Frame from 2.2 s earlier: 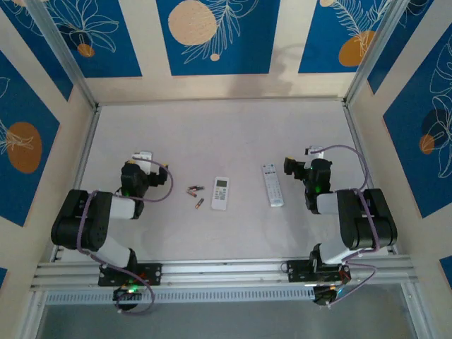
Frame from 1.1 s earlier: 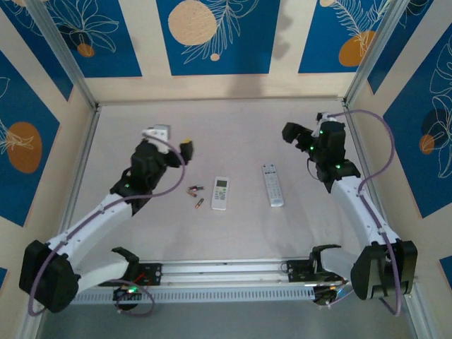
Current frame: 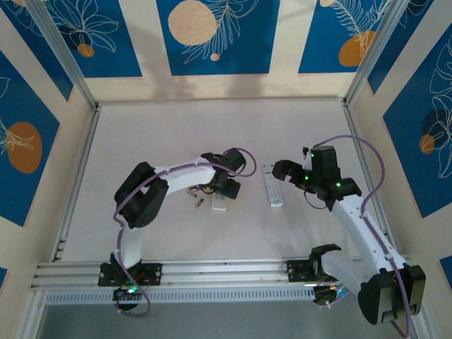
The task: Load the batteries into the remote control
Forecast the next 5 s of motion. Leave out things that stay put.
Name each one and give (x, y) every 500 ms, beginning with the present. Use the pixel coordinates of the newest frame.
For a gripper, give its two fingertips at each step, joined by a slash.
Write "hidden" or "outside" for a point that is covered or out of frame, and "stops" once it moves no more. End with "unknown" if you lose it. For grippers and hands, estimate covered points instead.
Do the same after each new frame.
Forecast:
white remote control with display: (220, 194) (225, 183) (240, 136) (238, 129) (232, 135) (228, 141) (228, 141) (228, 134) (229, 128) (226, 124) (211, 118)
small white battery cover: hidden hidden hidden hidden hidden hidden (231, 154) (234, 148) (236, 143) (239, 144) (245, 156)
robot's left gripper: (212, 186)/(231, 193) (221, 183)/(233, 185) (239, 125)/(245, 122) (249, 115)/(248, 111) (228, 121)/(240, 116) (228, 129)/(233, 128) (225, 129)/(227, 129) (222, 117)/(224, 117) (224, 115)/(226, 115) (219, 112)/(220, 111) (200, 105)/(201, 104)
robot's right gripper: (277, 169)/(298, 177) (274, 163)/(294, 172) (248, 150)/(257, 154) (239, 140)/(241, 143) (237, 144)/(246, 141) (225, 165)/(237, 158) (228, 154)/(246, 149) (236, 146)/(246, 156) (237, 139)/(242, 147) (241, 140)/(242, 143) (248, 150)/(248, 151)

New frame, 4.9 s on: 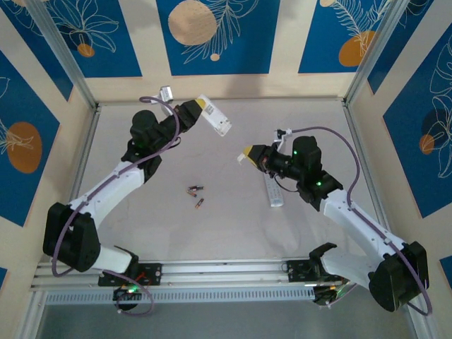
white remote control with display: (213, 115) (205, 130) (204, 138) (206, 140) (214, 144) (221, 159) (224, 212) (224, 225) stops
small white battery cover: (244, 157) (243, 153) (229, 161) (245, 174) (245, 174) (245, 174) hidden (245, 174) hidden hidden hidden
robot's left gripper: (202, 103)/(203, 102) (193, 121)/(194, 120) (193, 125)/(195, 124) (197, 128)/(198, 127) (213, 133)/(215, 133) (193, 135)/(209, 134) (168, 148)/(191, 161) (167, 152)/(191, 165) (150, 153)/(176, 156) (151, 160)/(173, 158) (151, 160)/(174, 159)
robot's right gripper: (245, 151)/(245, 151) (243, 148)/(243, 149) (224, 156)/(224, 156) (242, 162)/(249, 166) (211, 158)/(226, 142) (216, 169)/(223, 158) (229, 223)/(228, 210) (229, 231)/(226, 213) (195, 181)/(204, 175) (193, 201)/(201, 197) (190, 199)/(198, 194)

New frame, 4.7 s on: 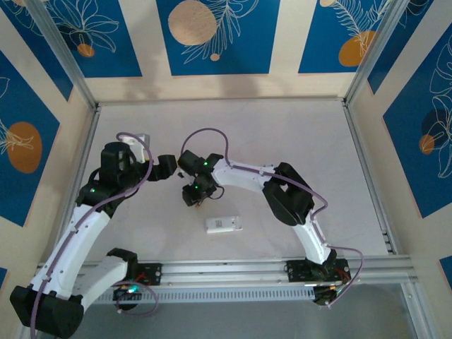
robot's left gripper: (151, 160)/(174, 159) (151, 160)/(174, 159) (151, 161)/(174, 160) (152, 161)/(175, 160) (202, 192)/(221, 201) (197, 201)/(218, 208) (198, 200)/(219, 206) (197, 202)/(218, 209) stops
robot's right gripper: (191, 201)/(198, 197) (190, 200)/(197, 195) (190, 198)/(194, 194) (194, 194)/(197, 193) (241, 215)/(243, 215) (241, 224)/(244, 223) (240, 223)/(243, 223) (237, 223)/(243, 222) (238, 222)/(243, 222) (237, 221)/(242, 221) (237, 218)/(240, 218)

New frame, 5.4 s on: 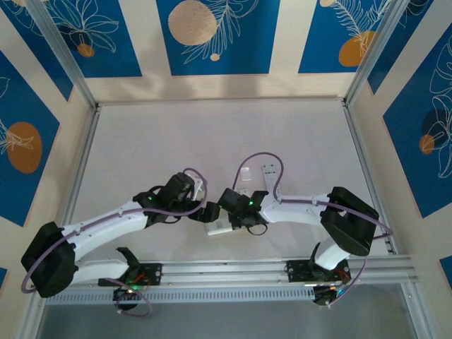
black and copper battery: hidden hidden (239, 222) (239, 222) (239, 222) (239, 222) hidden hidden (257, 230) (269, 241) (282, 253)
robot's left gripper: (197, 205)/(218, 211) (197, 205)/(218, 210) (201, 227)/(217, 229) (204, 230)/(218, 230) (206, 230)/(217, 231) (206, 230)/(217, 230) (206, 230)/(217, 230) (208, 229)/(219, 229) (208, 228)/(219, 229) (204, 222)/(220, 224) (202, 217)/(221, 219)
robot's right gripper: (238, 219)/(242, 219) (238, 220)/(243, 219) (240, 211)/(246, 210) (238, 214)/(243, 214) (239, 216)/(243, 216) (238, 220)/(241, 219) (239, 222)/(242, 222) (244, 224)/(250, 224) (246, 222)/(253, 222) (253, 222)/(266, 225) (274, 247)/(293, 261)

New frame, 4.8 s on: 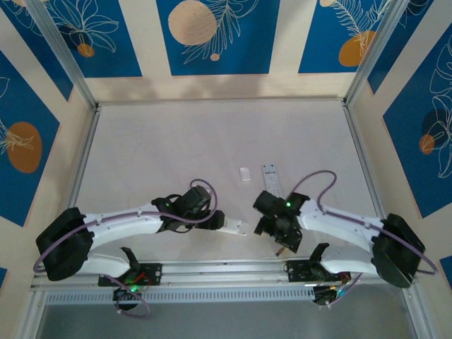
black and copper battery: (280, 251) (284, 256) (285, 258) (269, 235) (249, 226) (243, 227) (242, 229) (242, 225) stops
robot's left gripper: (202, 218)/(220, 220) (201, 217)/(221, 219) (201, 216)/(221, 217) (200, 215)/(220, 217) (198, 213)/(217, 213) (198, 213)/(217, 213) (198, 213)/(217, 213) (200, 214)/(219, 215) (203, 218)/(219, 218) (206, 225)/(222, 226) (206, 226)/(222, 226)
robot's right gripper: (263, 235)/(287, 246) (283, 253)/(293, 261) (286, 254)/(290, 256) (272, 232)/(275, 234) (250, 225)/(254, 225) (245, 220)/(249, 221) (245, 223)/(248, 224) (244, 218)/(247, 218) (241, 213)/(244, 213) (241, 210)/(244, 209) (243, 218)/(246, 216)

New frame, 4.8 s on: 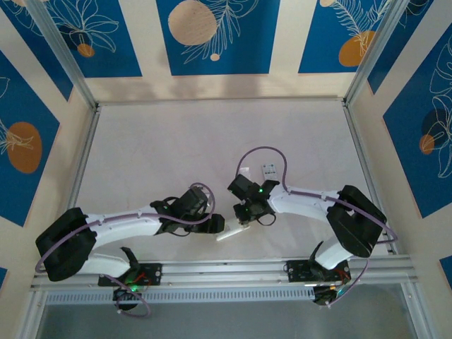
robot's left gripper: (206, 226)/(222, 226) (206, 226)/(222, 226) (207, 226)/(222, 226) (207, 227)/(222, 227) (207, 227)/(222, 227) (207, 226)/(222, 226) (207, 227)/(223, 227) (207, 227)/(223, 227) (207, 227)/(222, 227) (198, 215)/(215, 215) (195, 190)/(206, 195)
robot's right gripper: (243, 216)/(246, 215) (242, 220)/(248, 217) (242, 213)/(248, 211) (241, 214)/(245, 213) (241, 217)/(244, 216) (242, 218)/(245, 217) (245, 220)/(248, 219) (247, 221)/(248, 221) (248, 219)/(252, 218) (248, 202)/(254, 201) (241, 194)/(256, 194)

